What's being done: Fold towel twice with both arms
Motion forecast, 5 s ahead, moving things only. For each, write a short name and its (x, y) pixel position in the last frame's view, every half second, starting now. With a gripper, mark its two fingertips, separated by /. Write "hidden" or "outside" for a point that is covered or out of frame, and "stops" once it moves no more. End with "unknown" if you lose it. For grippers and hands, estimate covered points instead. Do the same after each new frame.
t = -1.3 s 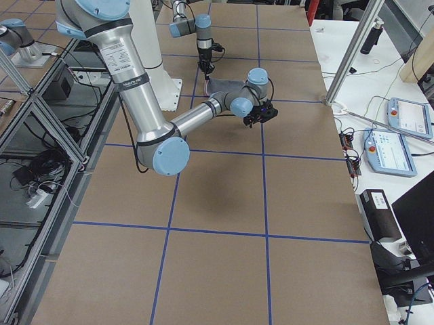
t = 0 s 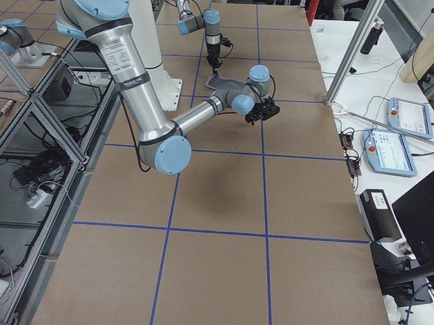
grey and pink towel: (231, 86) (235, 86) (239, 86) (242, 86) (244, 86) stops
robot's left gripper: (215, 75)/(215, 75) (227, 82)/(227, 82) (239, 79)/(239, 79) (246, 83)/(246, 83) (256, 79)/(258, 80) (258, 71)/(269, 74) (255, 78)/(265, 81) (251, 84)/(261, 88) (257, 84)/(267, 88) (260, 83)/(271, 87) (261, 84)/(272, 88)

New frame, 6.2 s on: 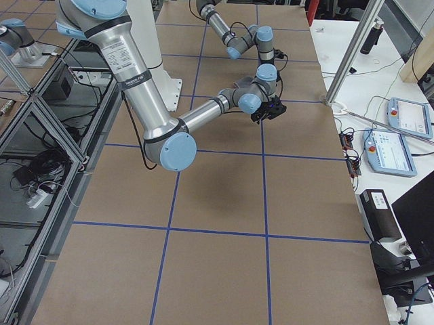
robot's left gripper: (264, 83)/(275, 87) (271, 68)/(281, 71) (266, 40)/(270, 46) (261, 17)/(258, 25) (258, 4)/(255, 11) outside/(254, 3) outside/(254, 2) outside/(254, 2) stops
robot's right gripper: (273, 115)/(259, 123) (279, 115)/(265, 124) (285, 128)/(274, 141) (280, 155)/(275, 173) (274, 178)/(274, 198) (264, 183)/(263, 205) (262, 187)/(263, 209) (261, 183)/(262, 205) (260, 182)/(261, 204) (252, 179)/(253, 201) (251, 177)/(252, 199)

